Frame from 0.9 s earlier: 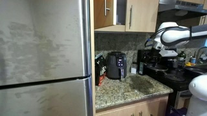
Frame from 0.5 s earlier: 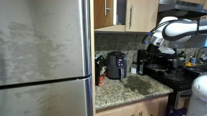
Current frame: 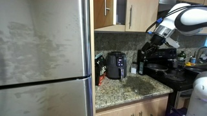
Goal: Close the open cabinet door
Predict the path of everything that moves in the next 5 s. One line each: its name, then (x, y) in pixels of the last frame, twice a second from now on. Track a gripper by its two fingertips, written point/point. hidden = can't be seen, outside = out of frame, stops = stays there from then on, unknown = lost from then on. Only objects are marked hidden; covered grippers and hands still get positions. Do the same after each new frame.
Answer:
wooden cabinet door: (105, 10) (105, 10) (105, 10) (105, 10) (105, 10) (105, 10) (104, 10) (108, 10) (110, 11) (111, 12) (112, 13)
gripper: (147, 57)/(141, 56) (142, 47)/(140, 42) (137, 47)/(135, 42) (123, 30)/(120, 24) (118, 12)/(114, 1) (111, 5)/outside (108, 3)/outside (115, 4)/outside (139, 9)/(134, 3) (155, 26)/(149, 22) (154, 32)/(147, 28)

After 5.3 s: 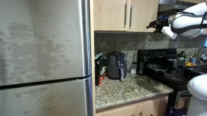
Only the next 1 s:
gripper: (154, 32)/(147, 28) (152, 23)/(146, 20) (149, 21)/(143, 17)

